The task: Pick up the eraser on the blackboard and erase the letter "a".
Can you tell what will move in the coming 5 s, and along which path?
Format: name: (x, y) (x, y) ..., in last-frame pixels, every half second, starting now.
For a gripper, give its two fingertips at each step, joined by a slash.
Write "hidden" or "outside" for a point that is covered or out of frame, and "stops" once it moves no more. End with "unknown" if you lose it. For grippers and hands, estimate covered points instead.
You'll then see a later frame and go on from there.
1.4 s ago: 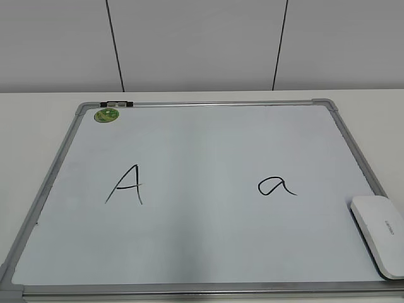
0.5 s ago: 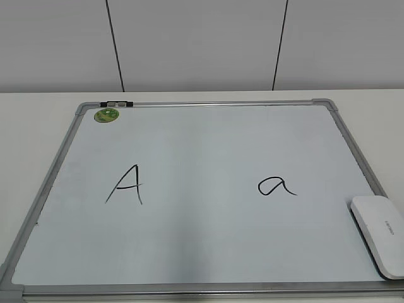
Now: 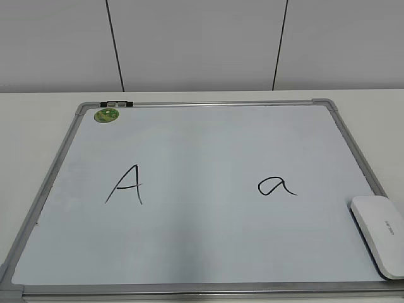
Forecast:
robot's left gripper: outside outside outside outside outside outside/(4, 174) outside/(32, 170) (22, 175)/(53, 174) (26, 173)/(54, 171) (37, 170)/(60, 166) (38, 168)/(59, 164)

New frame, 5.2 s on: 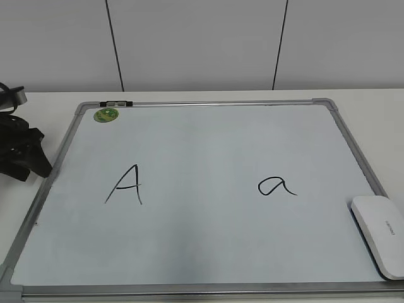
robot's left gripper: (38, 166)/(58, 163) (46, 167)/(63, 164) (50, 174)/(64, 171) (55, 175)/(63, 173) stops
robot's right gripper: outside outside outside outside outside outside outside outside outside (399, 221)/outside (380, 229)/outside

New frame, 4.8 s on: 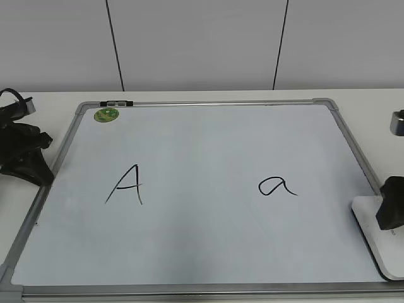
white whiteboard eraser: (384, 237) (384, 237) (384, 237) (384, 237) (386, 234) (379, 219) (350, 192) (321, 174) (303, 180) (278, 189) (252, 198)
robot's right gripper: (385, 226)/outside (375, 234)/outside (369, 241)/outside (369, 242)/(403, 240) (371, 239)/outside (371, 235)/outside (324, 185)/(355, 179) (300, 177)/(327, 172) (293, 180)/(318, 173) (259, 189)/(283, 179) (234, 204)/(257, 189)

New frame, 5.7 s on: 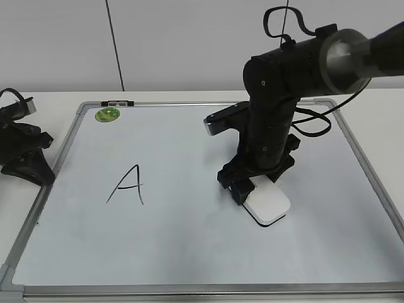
white whiteboard eraser: (256, 196) (285, 184) (305, 176) (280, 180) (258, 146) (307, 106) (379, 99) (381, 107) (380, 157) (362, 163) (356, 167)
robot's right gripper: (242, 200)/(265, 185) (278, 183)/(304, 174) (295, 178)/(322, 172) (261, 191)/(285, 181) (235, 140)/(260, 129) (286, 109)/(314, 103) (361, 99)/(392, 100) (360, 104)/(391, 107) (359, 152)/(391, 154) (341, 162)/(370, 162) (336, 164)/(365, 165)

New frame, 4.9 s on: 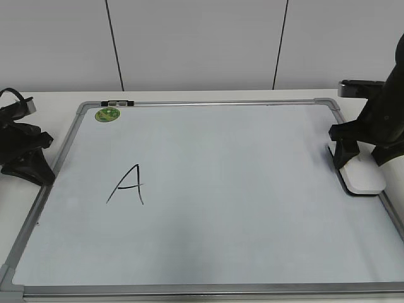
robot's left gripper: (58, 174)/(61, 173) (58, 174)/(61, 173) (58, 174)/(61, 173) (57, 174)/(62, 172) (51, 144)/(68, 140) (19, 90)/(41, 88) outside/(10, 24) outside outside stops
robot's right gripper: (337, 166)/(365, 166) (335, 161)/(364, 162) (333, 159)/(365, 160) (335, 144)/(368, 144) (342, 145)/(375, 144) (358, 114)/(394, 113) (391, 42)/outside outside outside stops

